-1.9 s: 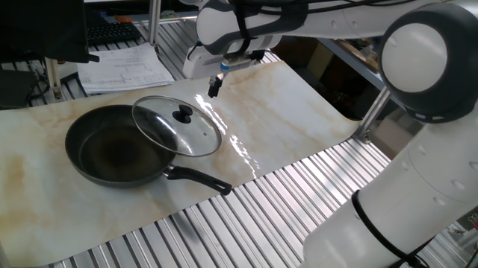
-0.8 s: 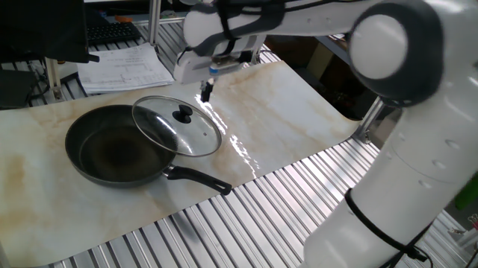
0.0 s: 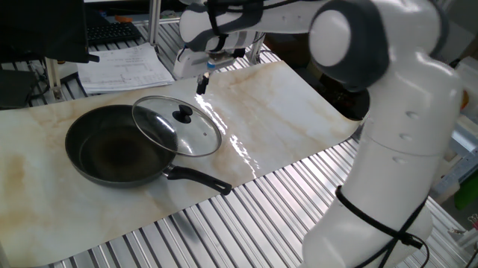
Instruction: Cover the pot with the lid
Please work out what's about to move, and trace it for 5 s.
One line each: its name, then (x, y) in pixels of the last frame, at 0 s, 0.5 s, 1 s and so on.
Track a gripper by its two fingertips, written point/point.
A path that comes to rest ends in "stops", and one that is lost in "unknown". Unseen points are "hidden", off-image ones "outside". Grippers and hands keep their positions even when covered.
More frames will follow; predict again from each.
white robot gripper: (199, 95)/(203, 94) (196, 98)/(200, 98) (193, 101)/(196, 101) (190, 100)/(196, 100) (187, 100)/(196, 98) (184, 99)/(197, 97) (178, 100)/(202, 97) (178, 102)/(201, 99) (174, 114)/(199, 111) (173, 120)/(198, 118) (173, 116)/(198, 114)

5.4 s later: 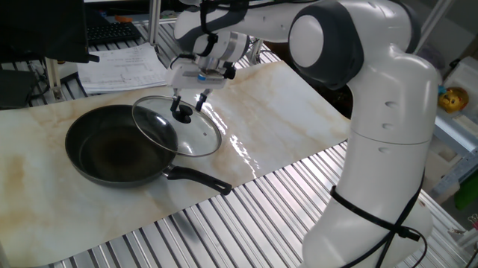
glass lid with black knob: (177, 126) (177, 126) (177, 126) (177, 126) (177, 126) (178, 126) (178, 126) (177, 125) (169, 121) (161, 119) (152, 124)
white robot gripper: (173, 112)/(198, 111) (171, 112)/(196, 113) (170, 112)/(195, 113) (170, 112)/(195, 113) (172, 112)/(197, 113) (178, 114)/(190, 114) (179, 114)/(189, 115) (178, 113)/(188, 114) (169, 109)/(180, 109) (159, 107)/(171, 106) (150, 112)/(162, 111)

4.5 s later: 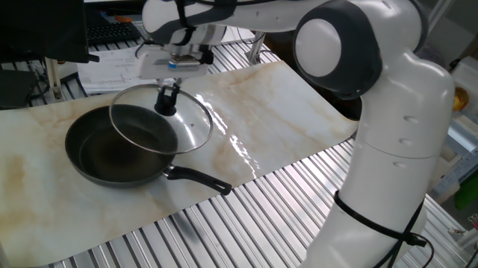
glass lid with black knob: (161, 119) (152, 124) (150, 129) (147, 132) (141, 134) (131, 140) (123, 143) (122, 141) stops
white robot gripper: (159, 107)/(171, 106) (150, 112)/(162, 111) (147, 115)/(160, 114) (144, 118)/(157, 117) (138, 120)/(151, 119) (128, 125)/(142, 124) (120, 128)/(134, 127) (118, 126)/(132, 125) stops

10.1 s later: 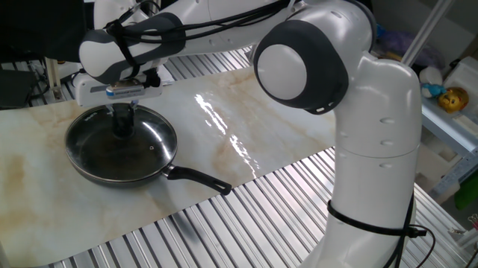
white robot gripper: (116, 129)/(131, 127) (109, 129)/(137, 125) (105, 130)/(140, 123) (106, 126)/(142, 119) (112, 116)/(147, 109) (126, 105)/(161, 99) (149, 96)/(180, 89) (160, 95)/(186, 89) (171, 93)/(192, 88) (182, 91)/(198, 87) (193, 89)/(204, 87)

